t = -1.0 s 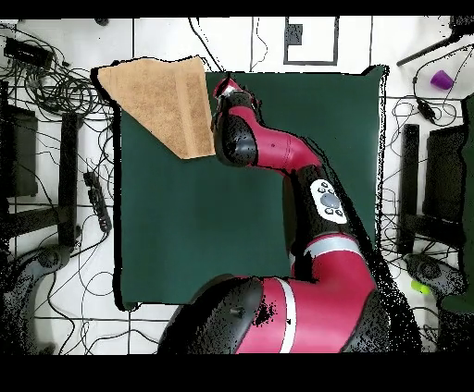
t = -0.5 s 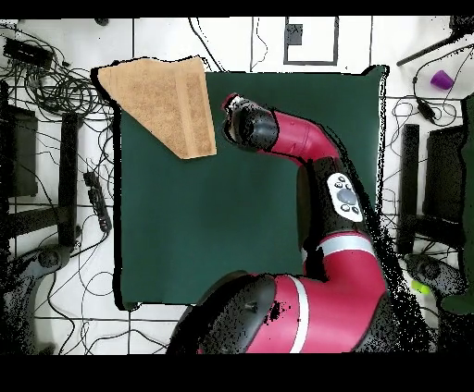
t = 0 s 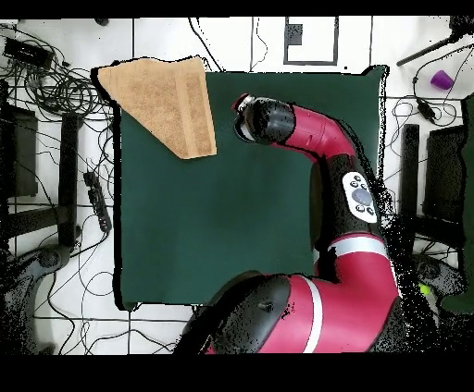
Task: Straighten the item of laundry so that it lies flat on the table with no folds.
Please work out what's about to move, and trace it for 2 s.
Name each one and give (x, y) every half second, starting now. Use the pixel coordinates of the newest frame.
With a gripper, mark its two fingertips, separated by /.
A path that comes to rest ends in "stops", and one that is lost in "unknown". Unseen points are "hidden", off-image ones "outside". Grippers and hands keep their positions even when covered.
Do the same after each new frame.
gripper: (246, 104)/(256, 115) (250, 92)/(260, 103) (220, 79)/(230, 90) (177, 86)/(189, 96) (191, 75)/(203, 86)

